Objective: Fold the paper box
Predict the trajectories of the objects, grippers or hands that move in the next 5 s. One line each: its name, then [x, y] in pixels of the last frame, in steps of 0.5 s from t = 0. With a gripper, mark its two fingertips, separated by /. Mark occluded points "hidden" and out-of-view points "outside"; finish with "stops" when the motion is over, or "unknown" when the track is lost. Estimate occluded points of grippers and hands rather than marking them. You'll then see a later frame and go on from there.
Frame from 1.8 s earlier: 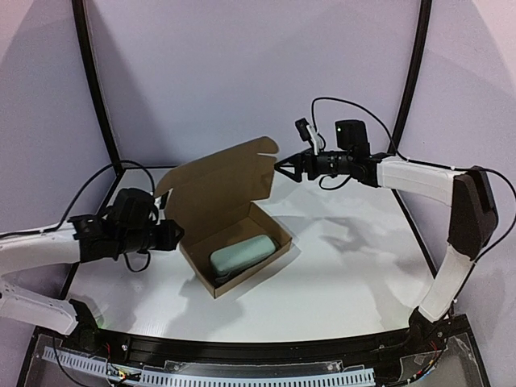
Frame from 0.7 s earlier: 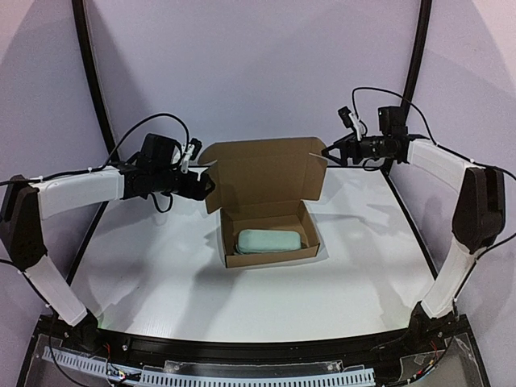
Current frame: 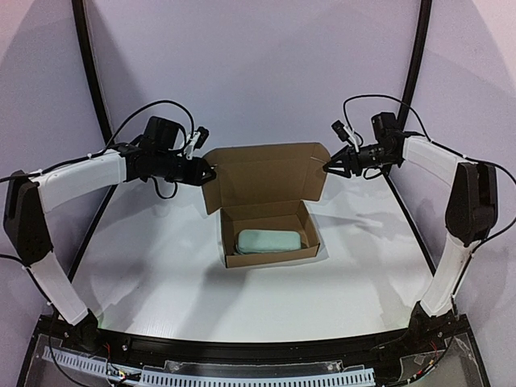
brown cardboard box: [267, 202] [267, 201] [266, 201] [267, 206] [268, 211] [267, 211] [266, 211] [267, 214] [265, 214] [261, 211] [262, 219]
left gripper: [216, 173]/[216, 177] [215, 173]/[215, 176] [220, 169]/[220, 172] [223, 176]/[223, 179] [222, 191]/[222, 194] [223, 195]/[223, 198] [224, 198]/[224, 202] [223, 203]/[223, 206] [223, 202]/[223, 205] [223, 198]/[223, 201] [218, 214]/[218, 217]
right gripper: [323, 167]/[324, 169] [313, 165]/[314, 168] [310, 168]/[310, 171] [312, 178]/[312, 182] [313, 186]/[313, 189] [308, 183]/[308, 186] [304, 180]/[304, 183] [306, 187]/[306, 190] [303, 182]/[303, 185] [294, 170]/[294, 173] [302, 194]/[302, 197]

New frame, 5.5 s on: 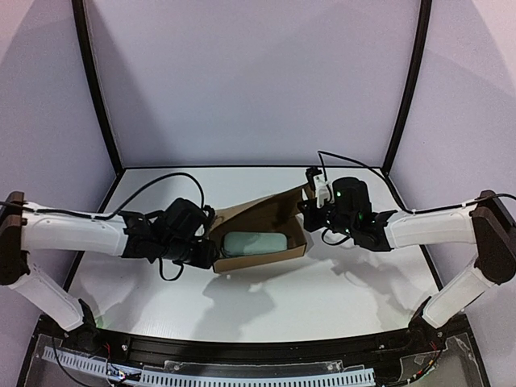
brown cardboard box: [260, 231] [246, 244] [244, 245] [243, 247] [240, 248] [242, 250] [242, 255] [242, 255] [242, 254] [244, 253] [248, 250]
mint green case: [255, 244] [246, 257] [245, 257] [245, 258] [242, 256] [242, 256] hidden hidden hidden hidden hidden
left gripper: [218, 252]/[218, 256] [204, 252]/[203, 256] [183, 233]/[183, 236] [221, 183]/[221, 186] [240, 220]/[240, 223] [241, 235]/[241, 238] [239, 241]/[239, 244] [236, 243]/[236, 246] [209, 261]/[208, 265] [205, 274]/[204, 278] [214, 274]/[212, 278]
right gripper: [298, 204]/[298, 207] [287, 212]/[288, 215] [285, 213]/[286, 216] [286, 220]/[287, 223] [293, 239]/[294, 242] [294, 217]/[295, 220] [259, 248]/[260, 251] [261, 246]/[262, 250] [277, 239]/[277, 242] [281, 237]/[282, 240] [281, 235]/[284, 238]

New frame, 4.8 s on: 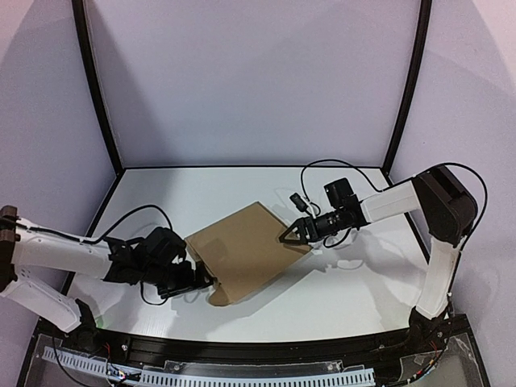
brown cardboard box: [247, 252] [249, 247] [253, 234] [253, 223] stops
left gripper: [214, 279]/[213, 282] [214, 267]/[210, 271] [206, 237]/[206, 243] [200, 224]/[201, 231] [198, 222]/[200, 229] [195, 224]/[197, 230] [191, 227]/[191, 230] [184, 210]/[184, 213] [185, 202]/[185, 205] [193, 207]/[193, 211] [199, 209]/[198, 213]
right gripper: [279, 238]/[280, 241] [284, 230]/[289, 233] [287, 212]/[304, 222] [284, 189]/[307, 208] [282, 180]/[304, 203] [284, 179]/[304, 199] [290, 170]/[307, 183] [303, 158]/[310, 164] [307, 167]/[308, 170] [303, 180]/[304, 182] [299, 178]/[301, 180]

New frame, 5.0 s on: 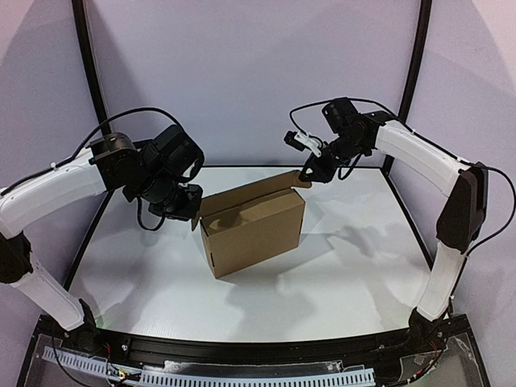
left gripper: [199, 210]/[198, 213] [204, 206]/[203, 209] [206, 203]/[206, 206] [209, 201]/[208, 204] [209, 201]/[209, 204] [208, 202]/[207, 206] [207, 203]/[206, 206] [207, 203]/[207, 207] stops

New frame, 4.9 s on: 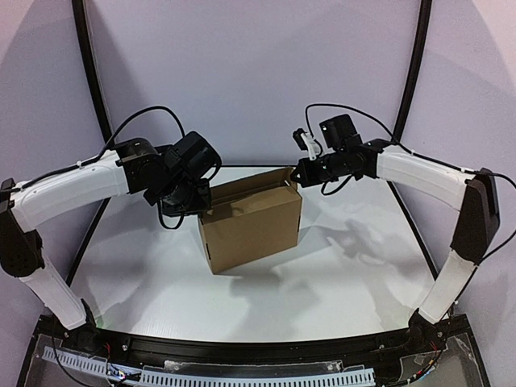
brown cardboard box: [250, 221] [252, 223] [254, 227] [256, 230] [253, 233] [246, 237] [245, 237] [244, 237] [248, 237] [252, 244] [248, 245]
left gripper: [210, 206]/[209, 210] [210, 210]/[209, 213] [213, 214]/[212, 217] [216, 217]/[215, 220] [220, 222]/[219, 225] [219, 229]/[219, 232] [209, 256]/[209, 259] [212, 271]/[212, 274] [218, 261]/[217, 264] [219, 242]/[218, 245] [221, 239]/[221, 243]
right gripper: [290, 175]/[291, 178] [295, 180]/[295, 183] [299, 187]/[300, 190] [302, 193]/[303, 196] [300, 197]/[300, 200] [291, 208]/[292, 211] [288, 198]/[289, 201] [275, 180]/[276, 183] [266, 189]/[268, 191] [263, 218]/[266, 221] [252, 219]/[254, 222]

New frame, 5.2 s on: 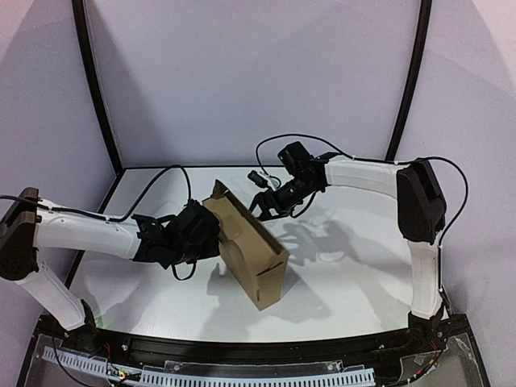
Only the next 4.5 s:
brown cardboard box: [246, 245] [249, 244] [251, 241] [253, 238] stops
left gripper: [223, 239]/[222, 243] [206, 261]/[206, 264] [211, 249]/[211, 252] [218, 233]/[218, 236] [225, 224]/[225, 227] [238, 230]/[238, 233] [237, 228]/[237, 232] [227, 204]/[227, 208] [218, 180]/[217, 184] [221, 175]/[219, 178]
right gripper: [247, 217]/[249, 220] [275, 228]/[278, 231] [279, 217]/[281, 221] [281, 205]/[284, 209] [279, 185]/[281, 188] [251, 189]/[252, 193] [240, 197]/[242, 200] [237, 199]/[239, 201] stops

